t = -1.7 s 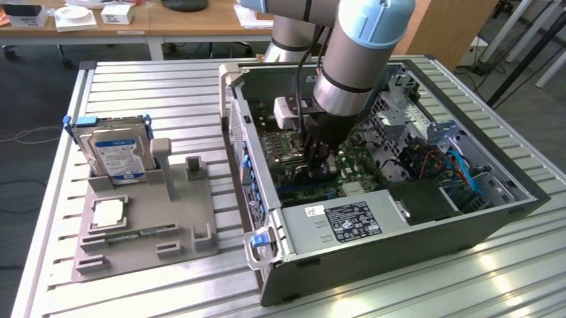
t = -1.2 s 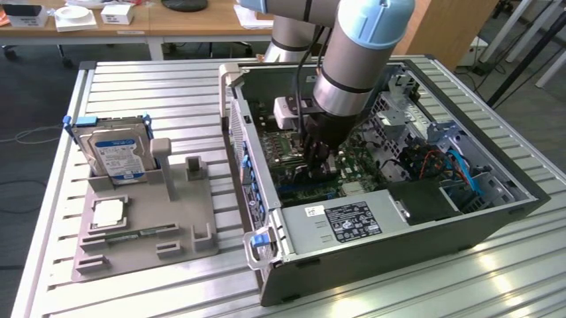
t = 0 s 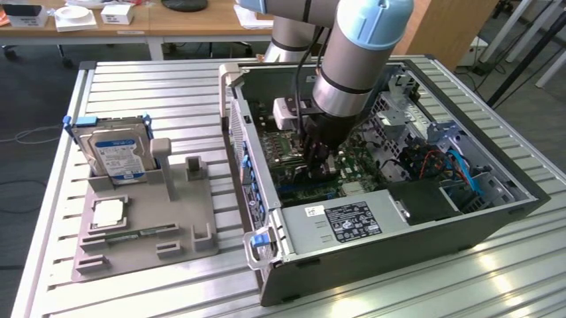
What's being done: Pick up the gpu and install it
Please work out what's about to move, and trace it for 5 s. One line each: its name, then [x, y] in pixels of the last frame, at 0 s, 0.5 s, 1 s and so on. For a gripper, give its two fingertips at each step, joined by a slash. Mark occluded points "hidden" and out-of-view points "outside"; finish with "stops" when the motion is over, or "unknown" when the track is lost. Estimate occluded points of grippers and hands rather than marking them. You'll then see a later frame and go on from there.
gripper: [305, 170]/[308, 178] [305, 170]/[308, 178] [305, 170]/[308, 178] [305, 170]/[308, 178] [305, 170]/[308, 178] [305, 170]/[308, 178] [305, 170]/[308, 178] [306, 159]/[312, 177] [308, 151]/[314, 170] [309, 146]/[316, 165] [309, 145]/[317, 164]

